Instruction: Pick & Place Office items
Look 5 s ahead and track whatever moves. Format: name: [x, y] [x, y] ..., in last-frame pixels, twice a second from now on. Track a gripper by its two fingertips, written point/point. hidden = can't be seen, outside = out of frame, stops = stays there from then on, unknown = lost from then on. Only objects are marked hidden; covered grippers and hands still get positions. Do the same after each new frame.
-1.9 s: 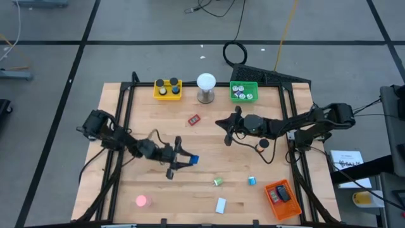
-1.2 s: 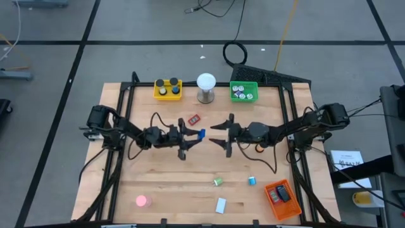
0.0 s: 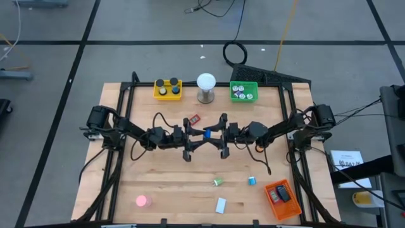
blue staple box: [208, 134] [212, 135] [228, 136] hidden hidden hidden hidden hidden hidden hidden hidden
robot's left gripper: [207, 132]/[207, 140] [207, 133]/[207, 144] [202, 138]/[203, 149] [201, 142]/[202, 151] stops
robot's right gripper: [204, 138]/[204, 129] [206, 134]/[207, 127] [223, 134]/[226, 128] [245, 155]/[248, 150] [262, 175]/[266, 171] [274, 191]/[279, 187] [280, 190]/[285, 186] stops

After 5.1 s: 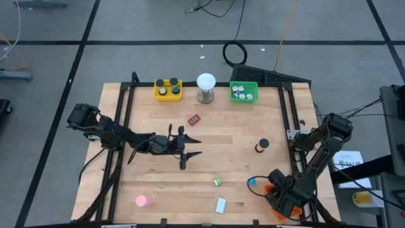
robot's left gripper: [201, 142]/[202, 152] [201, 142]/[202, 152] [201, 142]/[202, 152] [201, 142]/[202, 152] [202, 142]/[202, 152] [202, 144]/[203, 153] [202, 142]/[203, 151] [190, 137]/[190, 137] [175, 131]/[175, 131] [174, 129]/[174, 129] [174, 127]/[174, 127]
robot's right gripper: [277, 190]/[284, 184] [281, 191]/[286, 187] [281, 194]/[288, 188] [276, 176]/[277, 174] [268, 162]/[268, 162] [265, 155]/[269, 151] [259, 144]/[267, 139] [250, 147]/[255, 142] [208, 138]/[211, 132] [188, 137]/[190, 130] [189, 137]/[191, 130]

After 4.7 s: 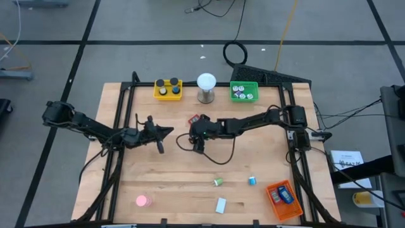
robot's left gripper: [174, 128]/[174, 129] [174, 126]/[174, 126] [174, 127]/[175, 128] [177, 132]/[177, 132] [181, 130]/[181, 131] [188, 128]/[193, 136] [191, 127]/[198, 140] [192, 127]/[198, 137] [188, 120]/[193, 127] [168, 91]/[174, 95] [161, 82]/[168, 85]
robot's right gripper: [189, 138]/[190, 131] [188, 136]/[190, 129] [188, 137]/[190, 129] [191, 138]/[192, 128] [216, 138]/[216, 137] [223, 135]/[223, 135] stops

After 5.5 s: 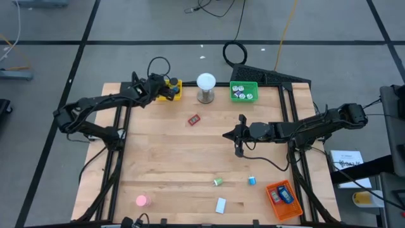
robot's left gripper: [159, 82]/[167, 85] [161, 86]/[168, 89] [161, 86]/[169, 90] [158, 83]/[167, 88] [169, 107]/[171, 111] [182, 132]/[182, 132] [186, 142]/[186, 142] [192, 144]/[192, 144] [189, 148]/[189, 148] [187, 154]/[188, 155] [189, 156]/[189, 157]
robot's right gripper: [222, 135]/[222, 135] [222, 135]/[222, 135] [222, 135]/[222, 135] [222, 135]/[222, 135] [222, 135]/[222, 135] [222, 135]/[222, 134] [222, 134]/[222, 134] [221, 134]/[221, 134] [219, 133]/[219, 133] [229, 151]/[229, 151] [233, 163]/[233, 163]

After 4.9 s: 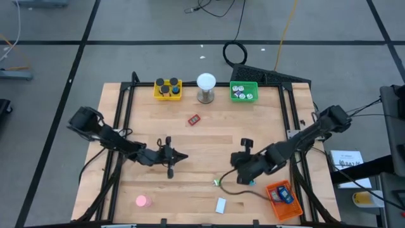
small blue and white cylinder: [252, 181] hidden hidden hidden hidden [212, 149] [206, 142] [203, 144] [203, 144] [205, 144] [206, 142]
robot's left gripper: [188, 156]/[188, 156] [189, 158]/[189, 158] [189, 159]/[189, 159] [189, 159]/[189, 159] [188, 154]/[188, 154] [188, 153]/[188, 153] [188, 141]/[188, 141] [194, 138]/[194, 138] [200, 142]/[200, 143] [201, 142]/[201, 142] [196, 141]/[197, 142]
robot's right gripper: [232, 160]/[232, 160] [247, 175]/[250, 171] [250, 180]/[258, 174] [250, 181]/[256, 176] [240, 175]/[243, 170] [209, 147]/[210, 142] [202, 144]/[203, 139] [200, 146]/[200, 141] [200, 146]/[201, 141] [200, 148]/[202, 140] [204, 143]/[206, 134]

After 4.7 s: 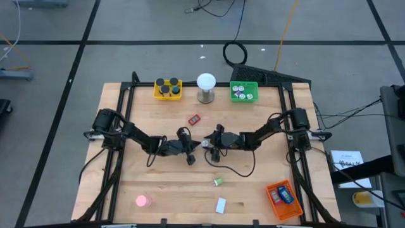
small blue and white cylinder: [206, 143] [206, 141] [206, 141] [206, 141] [206, 141] [206, 141] hidden hidden hidden hidden [237, 94]
robot's left gripper: [200, 143]/[201, 143] [191, 140]/[191, 140] [185, 140]/[186, 141] [179, 135]/[179, 135] [178, 135]/[178, 136] [178, 135]/[178, 136] [178, 135]/[178, 136] [178, 135]/[178, 136] [178, 135]/[178, 136] [177, 131]/[177, 132] [177, 129]/[177, 130]
robot's right gripper: [202, 146]/[203, 138] [205, 142]/[208, 135] [208, 139]/[208, 139] [209, 135]/[209, 135] [205, 137]/[207, 132] [204, 141]/[206, 132] [202, 148]/[201, 136] [201, 146]/[200, 138] [211, 121]/[212, 116] [241, 85]/[245, 82] [245, 86]/[249, 84]

